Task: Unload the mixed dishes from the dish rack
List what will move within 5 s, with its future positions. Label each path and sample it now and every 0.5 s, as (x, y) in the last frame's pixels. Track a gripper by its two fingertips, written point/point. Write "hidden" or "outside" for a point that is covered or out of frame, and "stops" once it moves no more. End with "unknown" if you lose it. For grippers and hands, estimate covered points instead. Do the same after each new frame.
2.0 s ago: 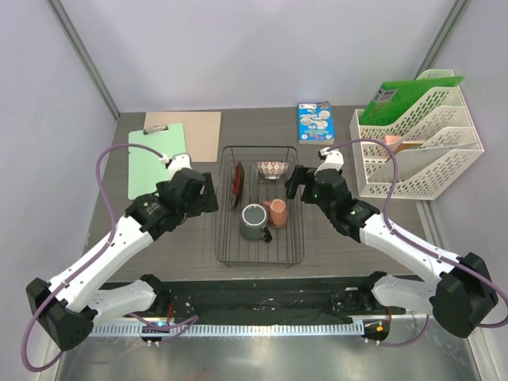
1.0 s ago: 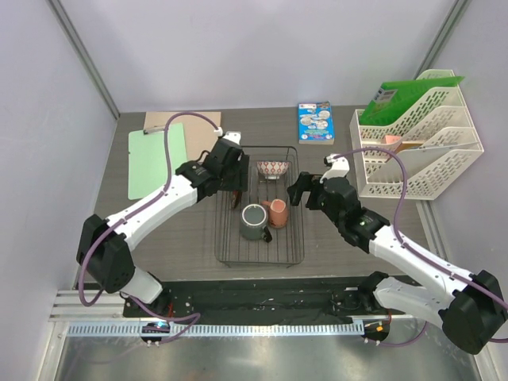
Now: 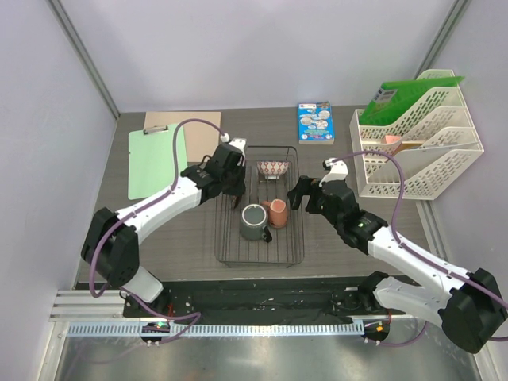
red floral plate: (237, 185) (237, 179) (239, 172) hidden (183, 165) (157, 156) (144, 160) (146, 165) stops
green clipboard: (158, 160) (158, 160) (158, 160) (158, 160) (158, 160) (158, 160) (147, 160) stops
robot's left gripper: (243, 188)/(243, 188) (240, 184)/(241, 184) (234, 174)/(235, 174) (187, 189)/(188, 190) (193, 180)/(193, 181) (175, 165)/(176, 166) (158, 162)/(158, 162) (163, 165)/(171, 165) (167, 129)/(182, 127) (233, 179)/(248, 179) (248, 179)/(262, 179)
robot's right gripper: (289, 193)/(315, 194) (289, 194)/(315, 195) (290, 191)/(317, 192) (272, 157)/(299, 160) (265, 166)/(291, 169) (276, 179)/(301, 183) (281, 188)/(306, 190) (279, 192)/(304, 195) (283, 188)/(308, 191) (296, 183)/(322, 187) (294, 189)/(319, 194)

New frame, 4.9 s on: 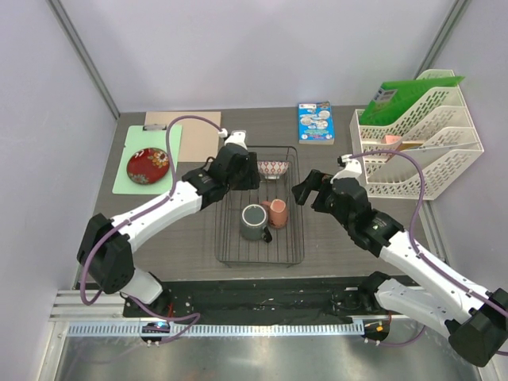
clear glass plate: (254, 183) (254, 183) (242, 177) (194, 157) (156, 147) (145, 158) (148, 164) stops
robot's left gripper: (245, 178)/(260, 178) (257, 188)/(261, 188) (263, 183)/(263, 183) (228, 140)/(230, 140) (159, 151)/(160, 151) (162, 164)/(162, 164) (155, 164)/(164, 165) (137, 140)/(157, 138) (161, 151)/(182, 150) (228, 192)/(250, 194) (225, 208)/(247, 209)
robot's right gripper: (294, 188)/(319, 193) (295, 189)/(320, 194) (295, 189)/(320, 194) (297, 187)/(322, 192) (296, 191)/(321, 196) (297, 191)/(323, 194) (297, 192)/(323, 195) (297, 193)/(323, 196) (297, 191)/(323, 196) (298, 193)/(324, 197) (282, 195)/(308, 195)

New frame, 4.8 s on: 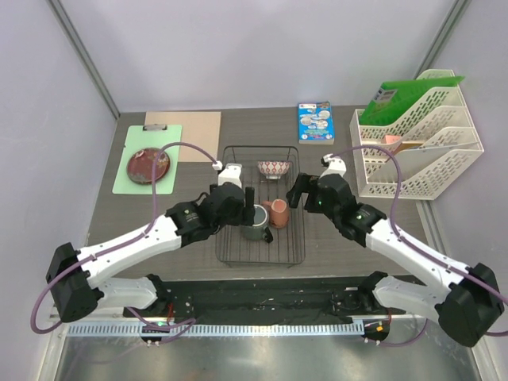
robot's left gripper: (232, 207)/(254, 210) (217, 210)/(239, 210) (214, 216)/(235, 216) (221, 190)/(247, 191) (251, 142)/(270, 138) (262, 161)/(277, 155) (262, 165)/(275, 158) (236, 164)/(253, 155) (216, 189)/(234, 182) (213, 203)/(230, 197) (216, 207)/(232, 200)
robot's right gripper: (288, 195)/(314, 197) (273, 198)/(299, 195) (264, 203)/(290, 198) (275, 188)/(301, 186) (286, 180)/(313, 182) (291, 180)/(318, 184) (290, 184)/(317, 188) (279, 177)/(307, 172) (281, 149)/(298, 140) (270, 157)/(282, 146) (269, 173)/(280, 165)

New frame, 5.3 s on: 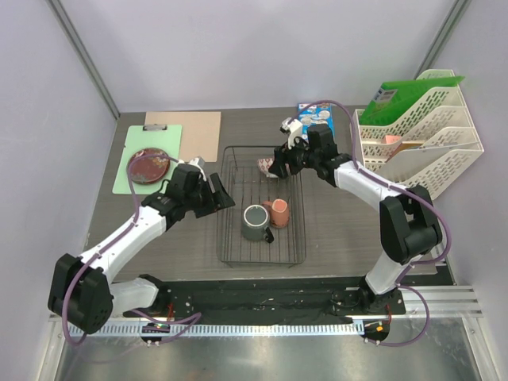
patterned bowl with blue interior: (273, 168) (273, 169) (273, 169) (273, 169) (275, 171) (279, 173) (283, 168) (286, 155) (285, 146) (269, 165) (279, 192)
robot's left gripper: (217, 209)/(233, 203) (218, 212)/(234, 206) (220, 215)/(235, 209) (221, 215)/(237, 209) (223, 216)/(238, 209) (224, 216)/(239, 210) (226, 215)/(240, 209) (227, 213)/(241, 206) (227, 206)/(241, 200) (216, 190)/(234, 183) (204, 176)/(226, 172)
robot's right gripper: (269, 170)/(281, 161) (269, 160)/(280, 150) (268, 162)/(277, 151) (269, 168)/(278, 157) (268, 168)/(271, 164) (268, 167)/(269, 167) (278, 162)/(278, 161) (280, 149)/(280, 149) (281, 135)/(281, 134) (261, 169)/(262, 168) (263, 204)/(263, 203)

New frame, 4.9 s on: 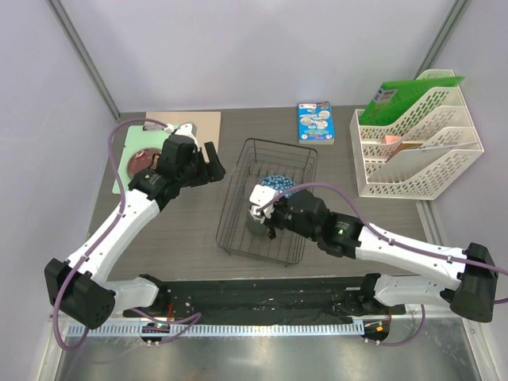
patterned bowl with blue interior: (279, 190) (281, 200) (271, 210) (263, 217) (262, 217) (259, 218) (235, 181) (169, 152) (154, 154) (145, 160) (147, 160)
robot's left gripper: (202, 176)/(224, 171) (218, 181)/(238, 180) (225, 180)/(243, 182) (241, 192)/(256, 196) (250, 205)/(254, 207) (250, 208)/(251, 209) (227, 181)/(228, 181) (149, 150)/(150, 149) (139, 161)/(140, 160) (132, 168)/(132, 168) (129, 173)/(137, 159)
robot's right gripper: (261, 203)/(261, 202) (267, 214)/(267, 213) (258, 226)/(258, 225) (251, 232)/(251, 231) (249, 233)/(250, 232) (247, 242)/(252, 221) (256, 222)/(277, 193) (266, 218)/(288, 197) (269, 226)/(289, 206) (267, 229)/(287, 210) (260, 232)/(280, 213)

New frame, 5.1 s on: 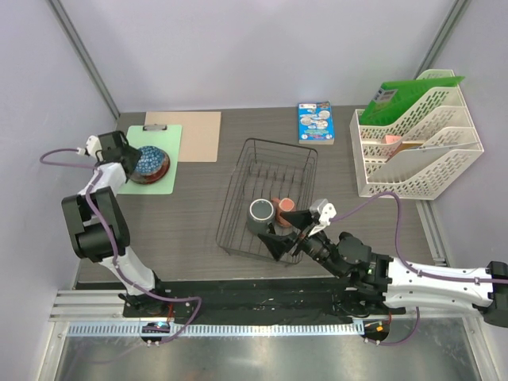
pink mug: (285, 212) (285, 212) (285, 212) (285, 212) (285, 212) (285, 212) (285, 213) (286, 213) (286, 204) (282, 188) (269, 190)
robot's left gripper: (127, 173)/(136, 156) (165, 149)/(179, 134) (184, 189)/(200, 179) (184, 204)/(200, 194) (185, 207)/(201, 197) (186, 211)/(202, 201) (187, 213)/(203, 204) (188, 216)/(204, 206) (189, 216)/(204, 206) (188, 213)/(204, 203) (215, 191)/(224, 185)
robot's right gripper: (259, 232)/(280, 213) (261, 206)/(290, 194) (284, 191)/(314, 188) (273, 204)/(301, 200) (275, 200)/(302, 198) (276, 201)/(303, 200) (276, 200)/(299, 200) (276, 207)/(300, 206) (283, 213)/(303, 212) (277, 187)/(297, 185) (264, 189)/(275, 188)

